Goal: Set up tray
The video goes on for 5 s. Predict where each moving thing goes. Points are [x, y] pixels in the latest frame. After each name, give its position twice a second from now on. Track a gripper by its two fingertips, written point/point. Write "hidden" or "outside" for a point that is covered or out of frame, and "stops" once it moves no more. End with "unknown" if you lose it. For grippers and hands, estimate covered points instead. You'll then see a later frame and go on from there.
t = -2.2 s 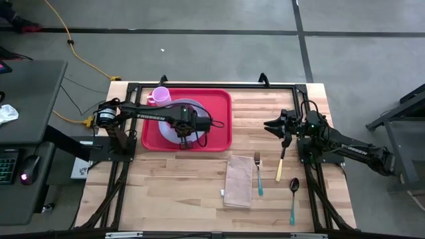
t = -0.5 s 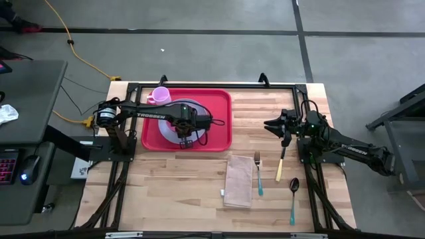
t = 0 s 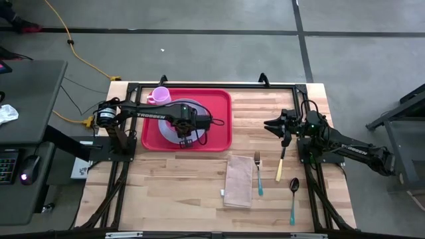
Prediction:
robot's left gripper: [183, 128]/[183, 132] [180, 127]/[182, 133] [181, 123]/[183, 130] [199, 127]/[201, 133] [211, 143]/[211, 149] [226, 154]/[226, 160] [231, 161]/[233, 166] [226, 173]/[230, 177] [226, 177]/[232, 180] [223, 176]/[228, 178] [225, 179]/[230, 181]

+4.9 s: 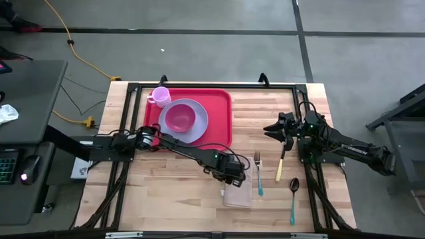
pale pink napkin: [239, 181] [240, 181] [242, 183] [243, 184] [238, 178] [235, 171] [232, 161] [228, 149] [226, 138] [222, 128] [221, 129]
robot's left gripper: [225, 179]/[230, 181] [226, 181]/[231, 183] [233, 179]/[234, 179] [233, 180]/[233, 180] [231, 174]/[231, 174] [232, 166]/[233, 166] [227, 154]/[227, 154] [224, 144]/[224, 144] [222, 131]/[222, 131] [218, 121]/[218, 121] [215, 123]/[215, 123]

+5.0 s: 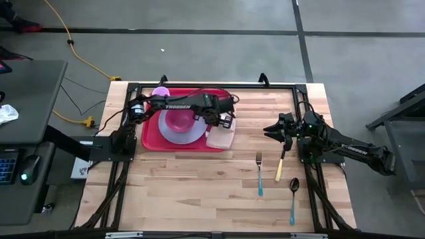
robot's left gripper: [215, 123]/[215, 123] [213, 124]/[213, 124] [212, 123]/[213, 123] [211, 123]/[215, 124] [210, 122]/[217, 124] [225, 118]/[232, 120] [224, 119]/[229, 121] [221, 120]/[226, 121] [218, 119]/[222, 120] [218, 118]/[220, 118] [218, 116]/[219, 116]

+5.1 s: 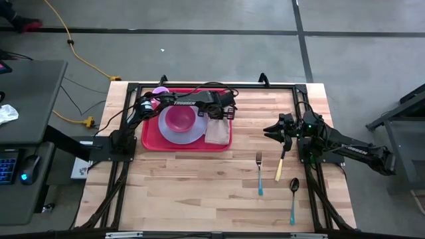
robot's left gripper: [218, 116]/[219, 116] [217, 116]/[218, 116] [216, 114]/[217, 114] [217, 113]/[219, 113] [218, 113]/[219, 114] [216, 112]/[219, 113] [216, 112]/[220, 113] [228, 108]/[232, 109] [224, 117]/[228, 120] [225, 139]/[229, 143] [239, 153]/[243, 157]

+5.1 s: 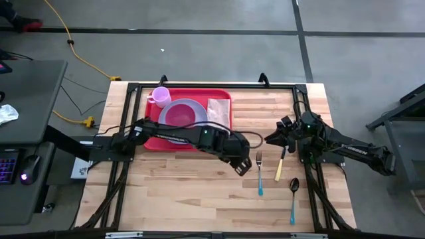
robot's left gripper: [237, 156]/[241, 160] [219, 160]/[223, 164] [213, 164]/[217, 168] [211, 166]/[215, 169] [200, 161]/[204, 165] [184, 164]/[188, 167] [174, 167]/[177, 170] [171, 170]/[174, 173] stops
robot's right gripper: [265, 142]/[264, 140] [266, 140]/[265, 138] [267, 141]/[265, 139] [267, 144]/[265, 142] [268, 145]/[265, 142] [262, 141]/[260, 138] [249, 149]/[249, 146] [249, 163]/[251, 161] [254, 170]/[257, 169] [254, 173]/[257, 171] [261, 172]/[265, 169]

